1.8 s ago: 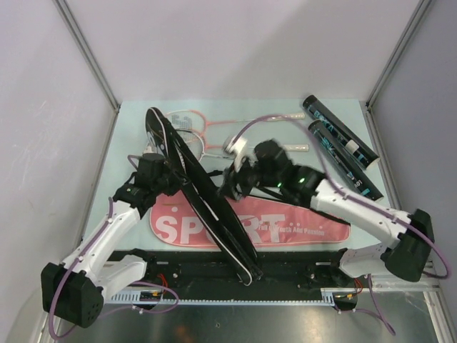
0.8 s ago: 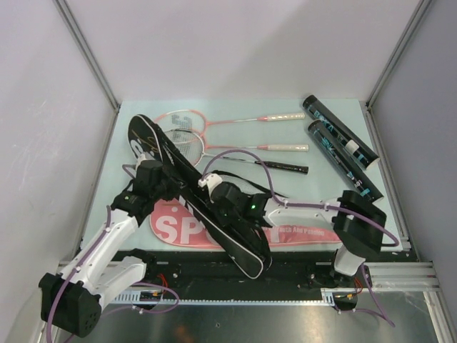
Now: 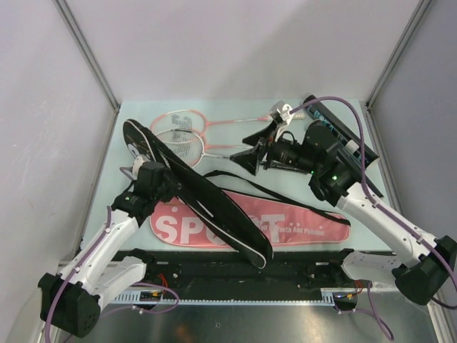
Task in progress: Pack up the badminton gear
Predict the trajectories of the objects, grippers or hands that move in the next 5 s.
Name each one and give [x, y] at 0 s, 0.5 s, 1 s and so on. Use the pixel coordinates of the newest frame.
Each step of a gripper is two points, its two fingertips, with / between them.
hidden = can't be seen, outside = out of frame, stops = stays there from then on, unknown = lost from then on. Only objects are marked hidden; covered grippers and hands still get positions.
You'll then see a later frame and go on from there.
black racket bag: [198, 193] [190, 196] [189, 197] [189, 192] [189, 186] [190, 183] [190, 183] [197, 185] [203, 186] [205, 191] [206, 197]
white racket with black handle: [220, 155] [220, 155] [220, 155] [220, 150] [233, 154] [239, 172] [237, 195] [213, 180] hidden hidden hidden
robot's left gripper: [180, 184]/[180, 184] [173, 186]/[173, 186] [172, 186]/[172, 186] [173, 180]/[173, 180] [179, 170]/[179, 170] [179, 168]/[179, 168] [180, 168]/[180, 168] [186, 173]/[186, 173] [194, 173]/[194, 173] [189, 175]/[189, 175] [193, 180]/[193, 180]
robot's right gripper: [229, 157]/[241, 142] [240, 154]/[251, 144] [233, 165]/[239, 155] [231, 156]/[231, 156] [260, 142]/[260, 142] [265, 183]/[265, 183] [255, 195]/[255, 195] [209, 186]/[209, 186] [203, 178]/[203, 178] [199, 185]/[200, 185] [194, 194]/[207, 177]

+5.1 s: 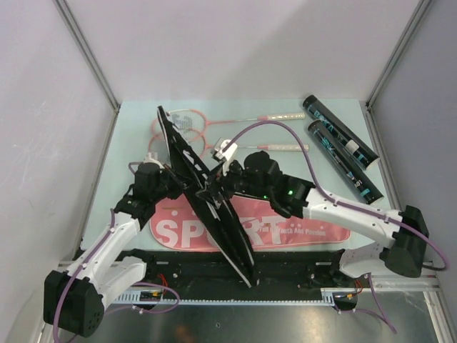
black racket bag: [206, 198] [207, 198] [227, 197] [232, 198] [235, 201] [236, 202] [237, 203] [236, 203] [239, 206] [237, 205] [204, 184]
robot's left gripper: [194, 181]/[194, 181] [193, 181]/[193, 181] [153, 144]/[166, 125] [157, 154]/[163, 144] [159, 151]/[159, 151] [158, 153]/[158, 153] [158, 154]/[158, 153] [157, 155]/[158, 155] [157, 159]/[157, 159] [155, 161]/[155, 161] [112, 157]/[112, 157]
robot's right gripper: [197, 192]/[210, 173] [201, 193]/[206, 186] [220, 180]/[221, 179] [225, 181]/[225, 180] [187, 170]/[202, 160] [171, 173]/[178, 167] [163, 166]/[170, 160] [168, 169]/[171, 166] [172, 171]/[173, 170] [187, 175]/[188, 174] [245, 177]/[245, 177]

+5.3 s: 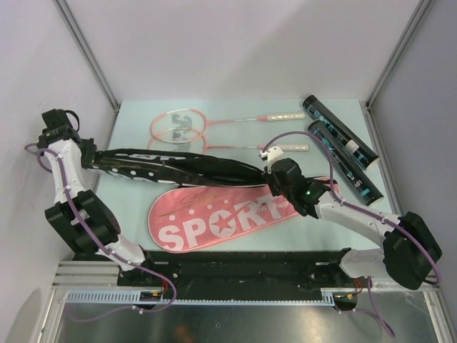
robot's right gripper: [270, 180]/[270, 180] [184, 178]/[195, 169] [159, 170]/[167, 164] [165, 171]/[170, 167] [163, 165]/[165, 163] [175, 171]/[175, 171] [165, 163]/[172, 158] [162, 165]/[168, 159] [165, 162]/[166, 162] stops

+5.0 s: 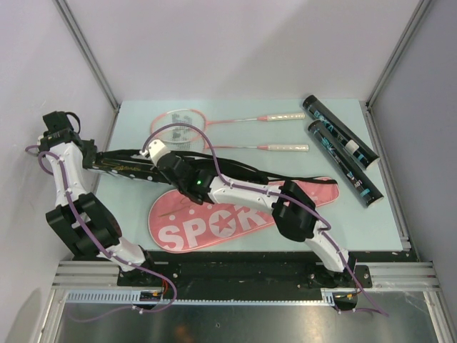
black racket bag: [180, 169] [182, 170] [183, 170] [184, 170] [184, 170] [190, 166] [198, 166] [192, 181] [188, 184] stops
robot's left gripper: [96, 158]/[96, 157] [97, 159]/[97, 159] [95, 161]/[95, 160] [95, 160]/[95, 160] [95, 160]/[95, 160] [101, 179]/[109, 156] [136, 162]/[152, 147] [178, 167]/[195, 158] [223, 176]/[240, 173] [237, 176]/[255, 174] [238, 174]/[255, 173]
robot's right gripper: [168, 164]/[168, 164] [212, 173]/[212, 173] [274, 180]/[274, 180] [260, 183]/[280, 172] [209, 187]/[217, 166] [215, 170]/[215, 169] [224, 167]/[224, 164] [232, 184]/[237, 162] [287, 188]/[310, 193] [301, 195]/[307, 211] [303, 195]/[305, 202]

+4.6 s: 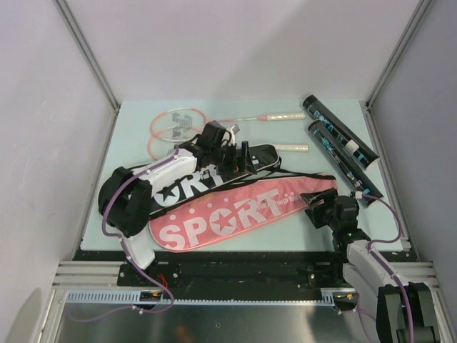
black racket bag: [187, 184] [187, 184] [189, 187] [188, 188] [188, 191] stops
pink racket bag: [234, 210] [235, 208] [245, 207] [259, 189] [267, 159] [272, 154] [279, 160] [282, 157] [285, 153] [273, 149] [224, 150]
robot's left gripper: [238, 175]/[256, 173] [236, 175]/[254, 174] [227, 174]/[246, 172] [225, 165]/[243, 162] [215, 171]/[232, 166] [210, 176]/[228, 171] [260, 148]/[265, 162] [268, 150]/[268, 165] [273, 147]/[273, 163] [258, 141]/[258, 141] [226, 144]/[226, 144]
robot's right gripper: [301, 195]/[306, 210] [305, 199]/[305, 201] [310, 193]/[310, 193] [317, 162]/[317, 162] [319, 102]/[319, 102] [308, 104]/[308, 104] [311, 115]/[311, 115] [313, 117]/[313, 117] [313, 119]/[313, 119] [310, 123]/[337, 120] [284, 121]/[309, 102]

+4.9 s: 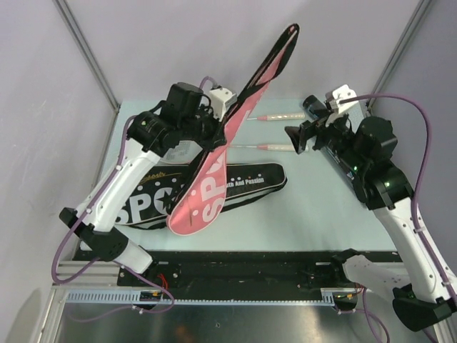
pink racket bag: [224, 146] [225, 174] [234, 178] [235, 179] [234, 179] [233, 175] [231, 172] [222, 172] [203, 155] [200, 187] [204, 184]
robot's left gripper: [226, 141]/[226, 141] [225, 156]/[225, 156] [233, 156]/[233, 156] [234, 155]/[234, 155] [232, 156]/[232, 156] [229, 150]/[229, 150] [232, 156]/[232, 156] [220, 158]/[220, 158] [206, 137]/[206, 137] [216, 188]/[216, 188] [222, 188]/[222, 188]
robot's right gripper: [287, 126]/[313, 110] [283, 72]/[307, 73] [248, 110]/[258, 114] [236, 118]/[243, 121] [234, 121]/[234, 121] [270, 112]/[289, 107] [290, 85]/[313, 55] [279, 65]/[290, 56] [282, 126]/[291, 124] [266, 165]/[284, 154] [253, 202]/[264, 185]

